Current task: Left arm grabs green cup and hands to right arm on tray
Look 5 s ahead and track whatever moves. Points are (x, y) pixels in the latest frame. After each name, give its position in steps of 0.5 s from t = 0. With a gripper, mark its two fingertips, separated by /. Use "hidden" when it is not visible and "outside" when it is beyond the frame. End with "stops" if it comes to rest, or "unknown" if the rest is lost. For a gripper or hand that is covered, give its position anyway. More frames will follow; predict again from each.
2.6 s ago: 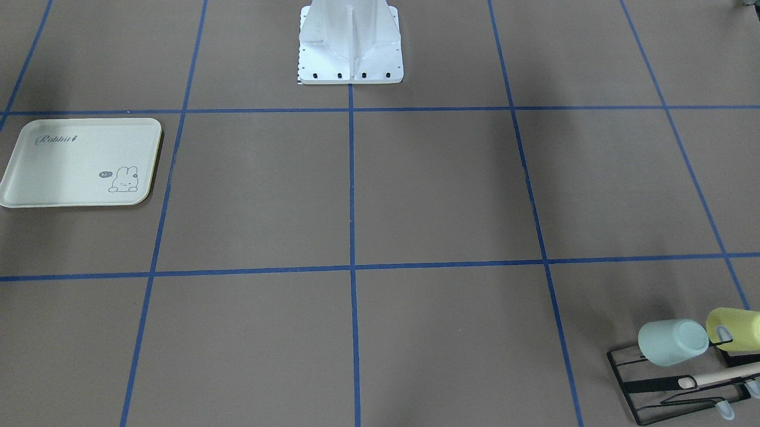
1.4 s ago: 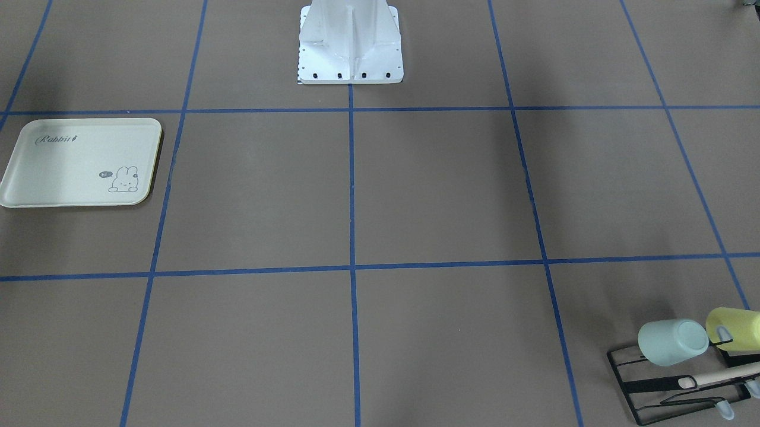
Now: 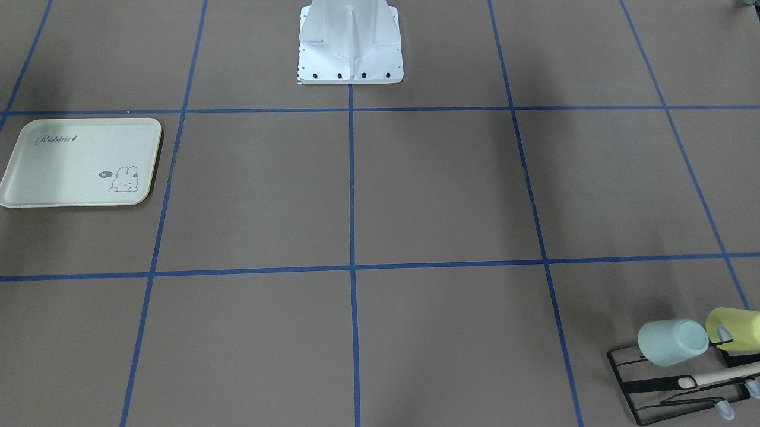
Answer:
robot's left gripper: outside outside/(757, 142) (758, 201)/(712, 198) (721, 280)/(669, 279) (699, 306)/(648, 304) (707, 319)/(654, 318) (706, 326)/(654, 326) (711, 333)/(658, 333) (711, 334)/(659, 334) (704, 335)/(658, 335) (721, 340)/(682, 341)

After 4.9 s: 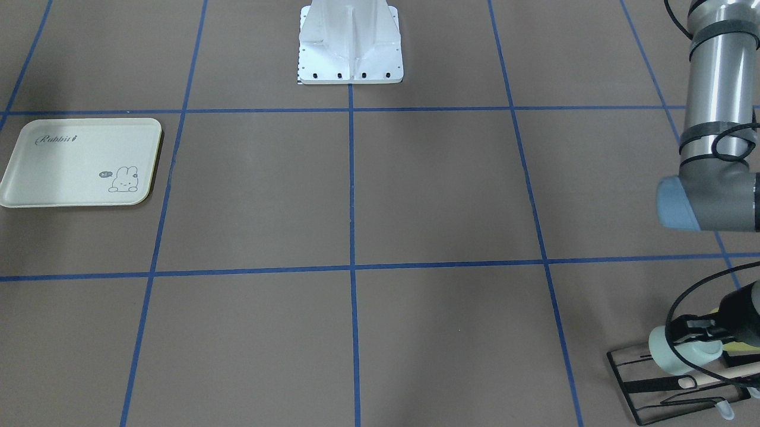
pale green cup: (684, 349) (680, 306) (676, 263) (611, 208) (492, 141) (448, 106) (413, 75) (378, 44) (348, 23) (318, 4) (299, 1)
robot's left gripper: (710, 339)/(672, 339) outside/(731, 333) (749, 261)/(708, 264) (625, 178)/(595, 183) (514, 122)/(486, 120) (449, 99)/(427, 87) (403, 72)/(390, 54) (397, 44)/(392, 25) (352, 15)/outside outside outside
robot's right gripper: outside outside outside outside outside (38, 167)/outside (111, 144)/(83, 166) (160, 106)/(141, 135) (195, 66)/(185, 102) (236, 28)/(242, 65) (251, 8)/(263, 47)

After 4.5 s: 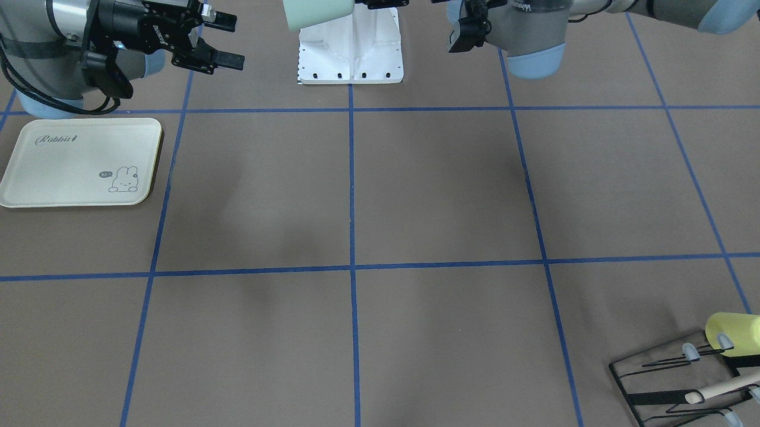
pale green cup: (317, 4) (299, 1) (281, 2) (268, 4) (268, 4) (264, 5) (257, 7) (249, 8) (230, 31) (188, 95) (142, 127)
robot's left gripper: outside outside outside outside outside outside outside (297, 2)/outside (362, 62)/(351, 40) (470, 119)/(450, 106) (546, 143)/(528, 133)
robot's right gripper: (237, 27)/(244, 64) (251, 7)/(263, 46) (258, 0)/(271, 39) outside/(276, 32) (272, 5)/(277, 21) (270, 3)/(275, 18) (270, 8)/(271, 11) (266, 6)/(267, 8) (233, 46)/(233, 47) (186, 109)/(186, 110) (138, 149)/(137, 150)

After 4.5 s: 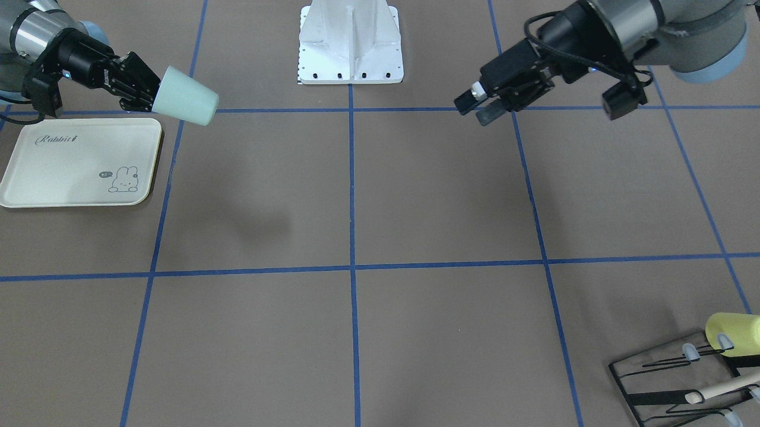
pale green cup: (186, 97) (141, 128) (97, 157) (81, 157) (68, 158) stops
robot's left gripper: (474, 120)/(454, 107) (547, 144)/(529, 134) (556, 146)/(539, 138) (557, 145)/(540, 135) (557, 145)/(540, 135) (557, 145)/(540, 135) (589, 157)/(569, 147) (697, 177)/(664, 170) outside/(744, 160) outside outside/(758, 116)
robot's right gripper: (184, 110)/(184, 112) (136, 150)/(135, 151) (85, 163)/(83, 164) (61, 154)/(60, 154) (55, 160)/(54, 160) (54, 162)/(47, 162) (41, 151)/(5, 152) outside outside outside outside

